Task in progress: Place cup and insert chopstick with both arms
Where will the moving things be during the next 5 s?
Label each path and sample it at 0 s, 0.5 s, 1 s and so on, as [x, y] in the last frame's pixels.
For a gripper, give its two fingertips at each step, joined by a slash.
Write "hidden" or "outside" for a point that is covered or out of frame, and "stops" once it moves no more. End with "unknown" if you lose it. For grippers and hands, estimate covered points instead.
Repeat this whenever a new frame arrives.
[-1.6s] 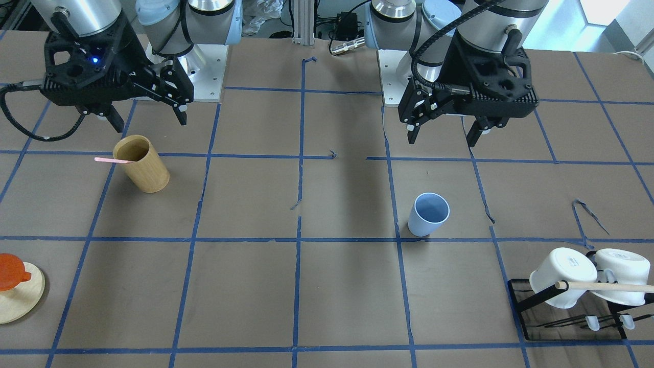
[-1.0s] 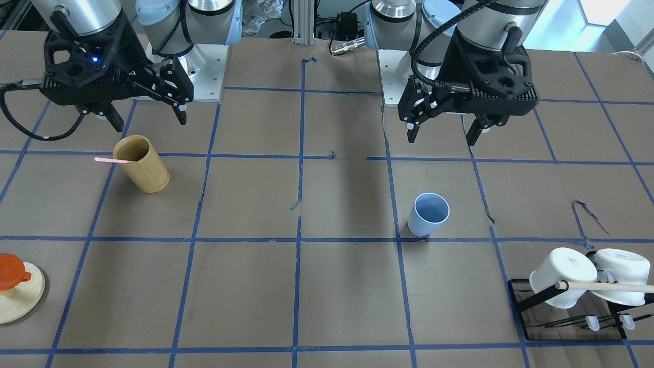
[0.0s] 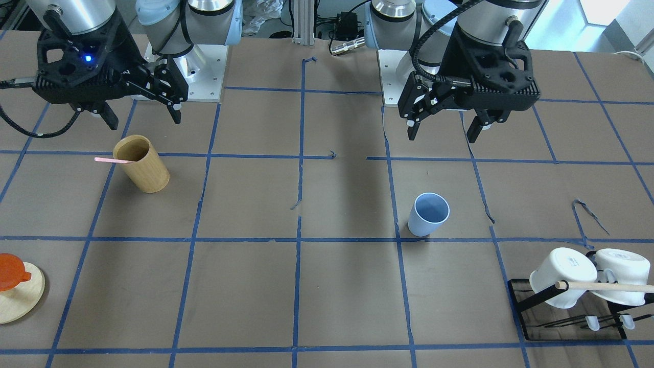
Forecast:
light blue cup: [428, 214] [428, 214] [428, 214] [428, 214] [428, 214] [428, 214] [428, 214] [403, 222] [367, 233] [331, 244] [311, 250]
robot's left gripper: [467, 139]/[413, 137] [467, 138]/[413, 137] [462, 146]/[409, 144] [457, 155]/[405, 152] [447, 198]/[403, 193] [437, 211]/[399, 207] [426, 214]/[405, 212] [413, 216]/[411, 216] [355, 215]/[353, 215] [313, 238]/[310, 238] [290, 250]/[287, 250]
robot's right gripper: [175, 121]/[117, 125] [172, 118]/[114, 123] [171, 115]/[112, 120] [170, 108]/[111, 113] [169, 105]/[111, 109] [143, 120]/[88, 119] [128, 128]/[77, 124] [127, 151]/[80, 148] [124, 162]/[78, 162] [127, 165]/[86, 166] [125, 162]/[99, 162]

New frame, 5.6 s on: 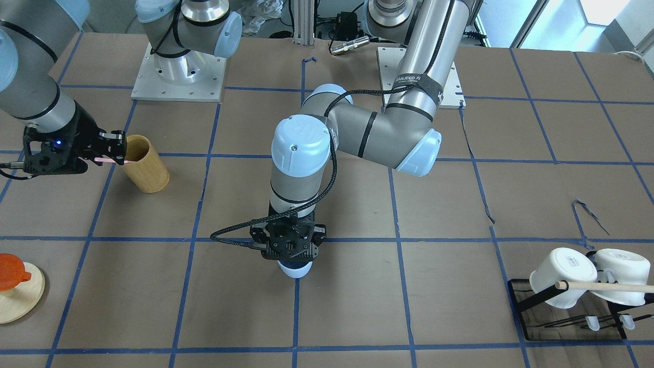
pink chopstick: [122, 162] [122, 157] [122, 153] [151, 167] [205, 197] [242, 214] [267, 223] [292, 232] [296, 249] [294, 265] [292, 270]
robot's left gripper: [301, 257]/[274, 256] [331, 221]/[280, 219] [384, 169]/[334, 171] [438, 123]/[387, 124] [457, 131]/[404, 128] stops
robot's right gripper: [122, 160]/[102, 160] [114, 161]/[108, 161] [105, 151]/[101, 151] [73, 116]/[67, 116] [177, 171]/[170, 171] [251, 222]/[245, 223] [285, 225]/[279, 225] [295, 225]/[290, 226] [297, 233]/[289, 234] [301, 221]/[265, 225] [230, 162]/[180, 164]

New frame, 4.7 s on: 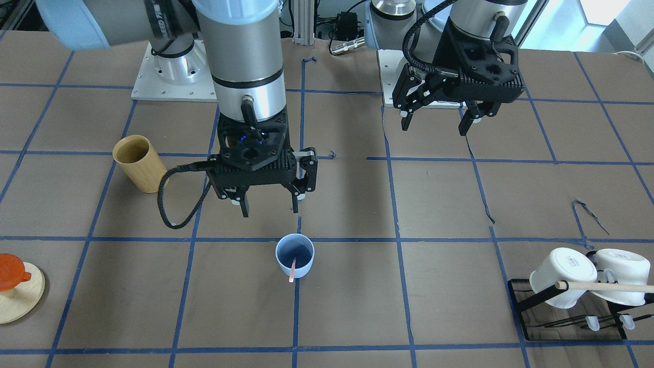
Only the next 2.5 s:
robot's right gripper: [292, 209]/[248, 212] [195, 143]/[139, 145] [175, 119]/[114, 124] [182, 126]/[124, 131] [185, 129]/[129, 134] [185, 127]/[130, 132]

